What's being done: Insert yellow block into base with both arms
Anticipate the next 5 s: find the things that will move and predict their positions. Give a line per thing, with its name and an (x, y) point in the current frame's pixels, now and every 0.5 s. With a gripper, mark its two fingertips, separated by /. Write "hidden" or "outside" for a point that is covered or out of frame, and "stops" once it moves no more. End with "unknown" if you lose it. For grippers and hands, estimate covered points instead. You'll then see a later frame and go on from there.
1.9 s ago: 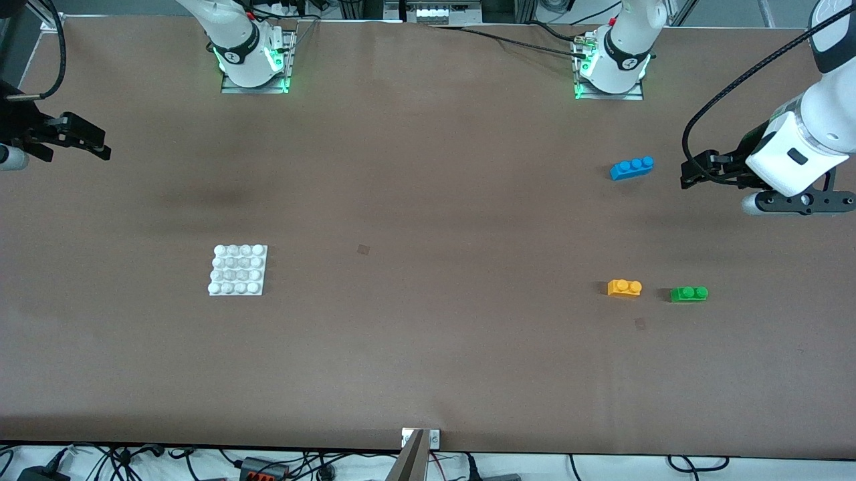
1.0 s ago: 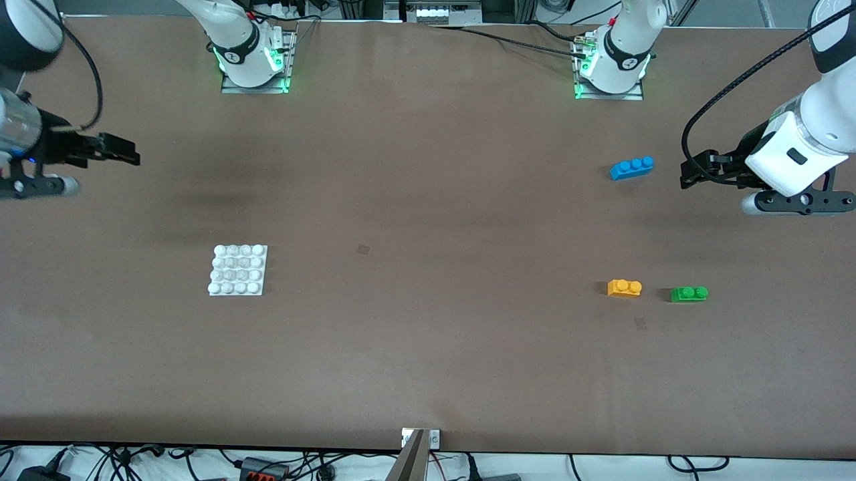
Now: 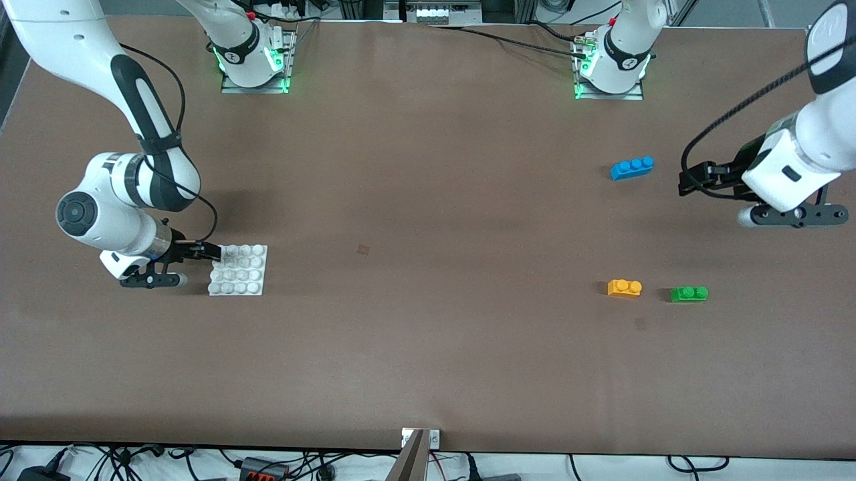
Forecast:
white studded base: (238, 270) (238, 270) (240, 271) (244, 272) (285, 267) (342, 263) (413, 258) (458, 247) stops
yellow block: (623, 287) (623, 287) (623, 287) (623, 287) (623, 287) (623, 287) (623, 287) (623, 287) (621, 287) (598, 280) (548, 263)
robot's left gripper: (681, 191)/(731, 191) (650, 246)/(693, 246) (625, 288)/(663, 289) (614, 295)/(651, 298) (610, 292)/(646, 298) (608, 289)/(644, 295) (608, 288)/(640, 293) (609, 287)/(637, 292) (610, 288)/(635, 292) (591, 281)/(617, 288) (526, 256)/(553, 261)
robot's right gripper: (182, 259)/(217, 258) (208, 262)/(232, 262) (215, 263)/(236, 264) (219, 266)/(241, 266) (239, 265)/(261, 264) (317, 258)/(338, 256) (394, 252)/(415, 251) (434, 241)/(452, 239) (405, 244)/(442, 241) (268, 209)/(315, 205) (101, 177)/(155, 173)

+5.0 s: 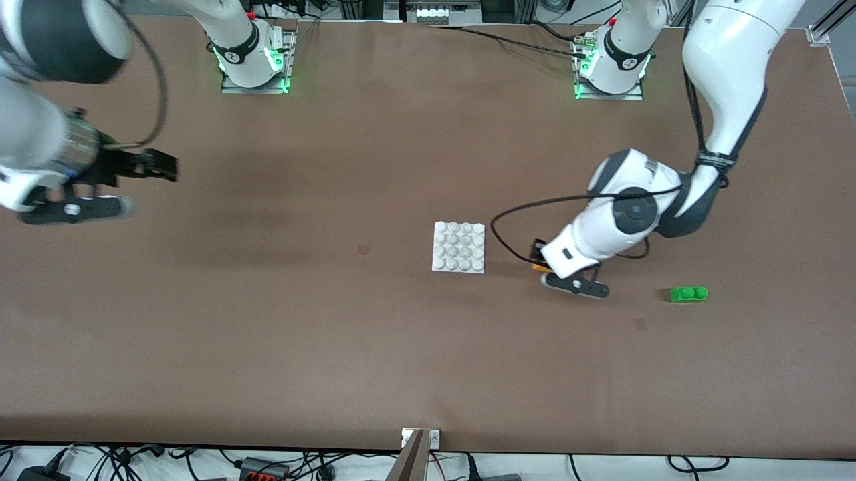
yellow block: (548, 263) hidden hidden hidden hidden hidden (461, 237) hidden hidden (461, 237) (461, 237)
robot's left gripper: (535, 259)/(561, 265) (470, 232)/(496, 236) (455, 235)/(480, 238) (452, 238)/(477, 241) (447, 237)/(472, 240) (447, 237)/(472, 240) (449, 238)/(473, 240) (446, 240)/(482, 243) (518, 265)/(559, 266) (662, 230)/(710, 231) (691, 198)/(740, 195)
robot's right gripper: (114, 179)/(167, 175) (73, 167)/(127, 163) (44, 148)/(92, 149) (50, 133)/(102, 132) (49, 133)/(101, 133) (50, 133)/(102, 132) stops

